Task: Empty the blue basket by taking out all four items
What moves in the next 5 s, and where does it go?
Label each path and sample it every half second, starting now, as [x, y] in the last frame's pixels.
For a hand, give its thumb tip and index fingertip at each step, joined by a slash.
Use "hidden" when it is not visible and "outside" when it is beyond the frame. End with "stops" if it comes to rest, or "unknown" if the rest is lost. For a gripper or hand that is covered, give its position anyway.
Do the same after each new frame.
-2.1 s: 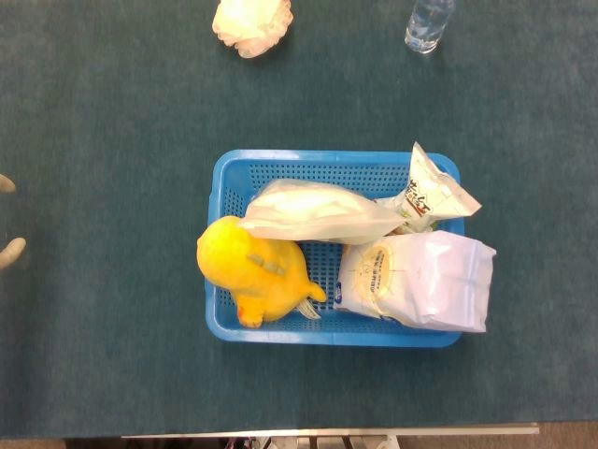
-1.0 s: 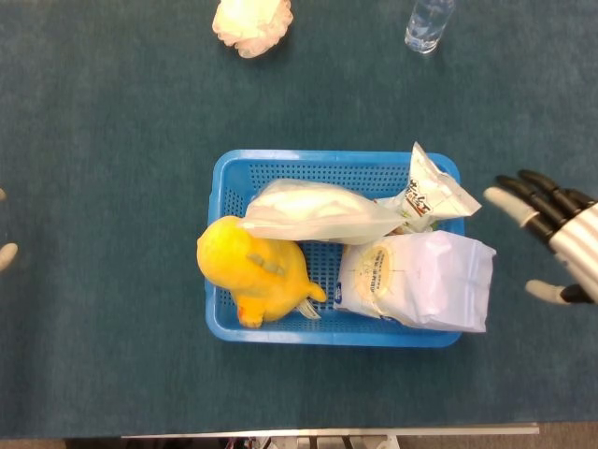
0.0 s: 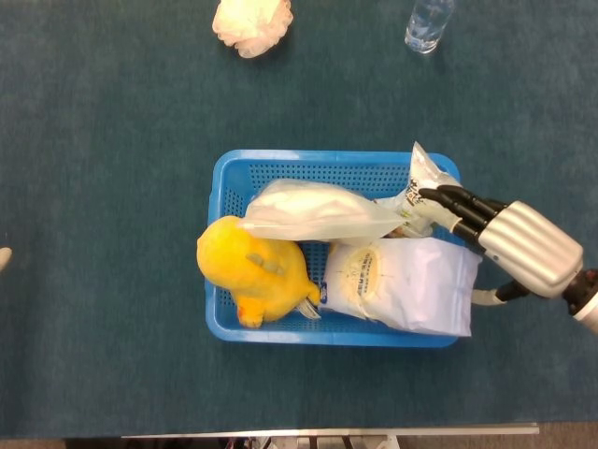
lavender wipes pack: [401, 284] [398, 283] [401, 272] [413, 255] [428, 243] [523, 231] [567, 254] [534, 235] [531, 189] stops
left robot hand: [7, 253]/[0, 200] [10, 254]/[0, 201] [12, 254]/[0, 203] [13, 254]/[1, 205] [14, 252]/[3, 206] [21, 248]/[10, 203] [30, 248]/[19, 202] [31, 248]/[22, 203] [29, 250]/[18, 205] [23, 252]/[12, 208] [24, 254]/[12, 210]
right robot hand: [464, 296]/[418, 205] [461, 292]/[425, 214] [460, 272]/[441, 223] [468, 243]/[456, 211] [483, 227]/[467, 195] [590, 234]/[572, 195] outside outside outside [548, 224]/[511, 143] [515, 223]/[461, 160]

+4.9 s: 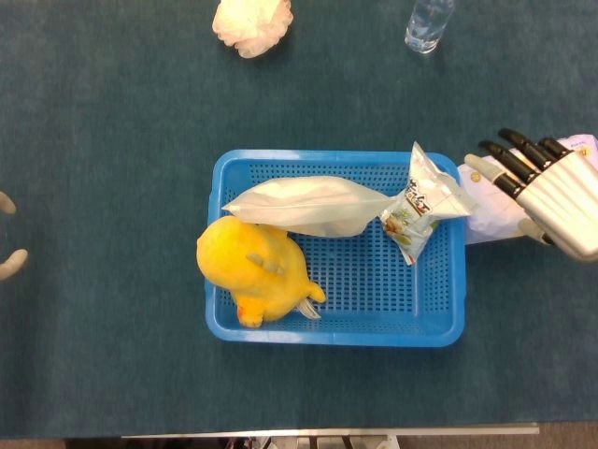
printed snack bag: [423, 203] [423, 203] [423, 203] [423, 203] [421, 209] [417, 218] [418, 219] [412, 214] [420, 207] [466, 197] [526, 225]
right robot hand: [522, 224]/[468, 159] [486, 217]/[433, 165] [462, 214]/[410, 170] [456, 212]/[407, 170] [449, 209]/[412, 174] [447, 204]/[425, 181] [448, 201]/[433, 182] [448, 199]/[437, 184] [457, 195]/[444, 178] [520, 196]/[506, 178] [585, 215]/[574, 198]

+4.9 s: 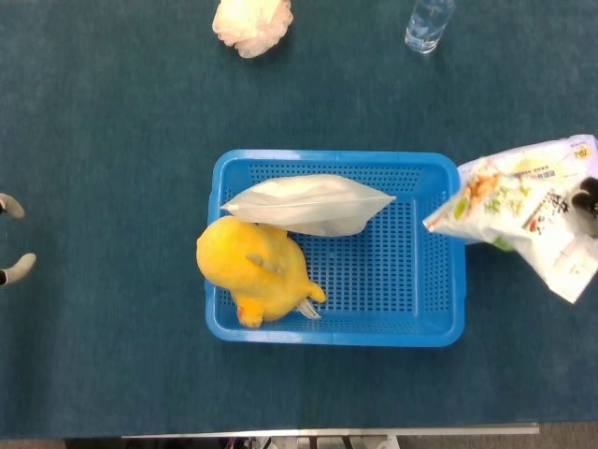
printed snack bag: [521, 219] [552, 268] [574, 286] stops
left robot hand: [32, 257]/[21, 214] [35, 254]/[25, 211] [39, 252]/[29, 208] [66, 236]/[56, 182] [123, 219]/[120, 144] [175, 225]/[184, 143] [217, 241]/[238, 161] [237, 235]/[259, 156] [254, 234]/[275, 156] [269, 231]/[289, 156] [274, 218]/[287, 152]

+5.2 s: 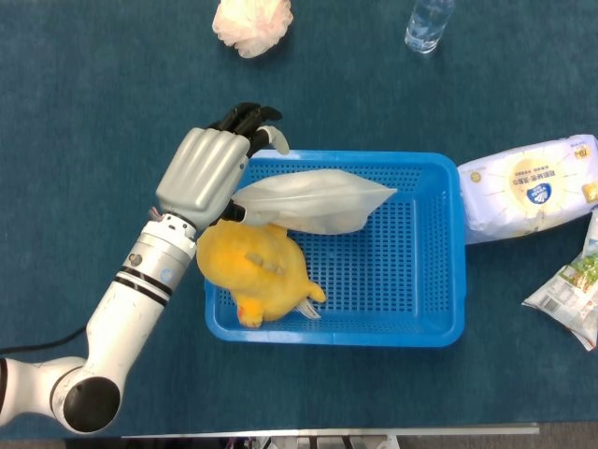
translucent white zip bag: [309, 200] [308, 193] [307, 190] [294, 173] [252, 144] [158, 122] [90, 139] [73, 168] [90, 223] [108, 274] [108, 274]
left robot hand: [275, 213]/[284, 151] [267, 188]/[275, 159] [265, 176]/[271, 158] [248, 156]/[252, 138] [192, 116]/[195, 96] [99, 89]/[103, 70] [43, 120]/[43, 99] [61, 158]/[29, 65] [112, 217]/[98, 115] [170, 282]/[193, 187] [206, 300]/[242, 197]

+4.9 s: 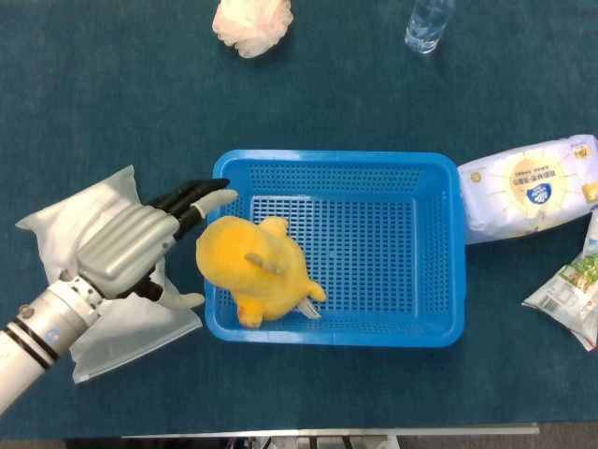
yellow plush toy: [256, 268] [256, 268] [256, 268] [256, 270] [254, 271] [241, 276] [244, 272] [233, 211] [152, 140] [39, 170] [67, 150]
left robot hand: [200, 299]/[234, 195] [232, 304]/[277, 208] [239, 298]/[287, 216] [245, 298]/[279, 232] [246, 297]/[265, 250] [243, 301]/[250, 259] [249, 302]/[259, 261] [235, 256]/[250, 213] [170, 198]/[179, 142] [73, 192]/[78, 130] [92, 198]/[88, 89]

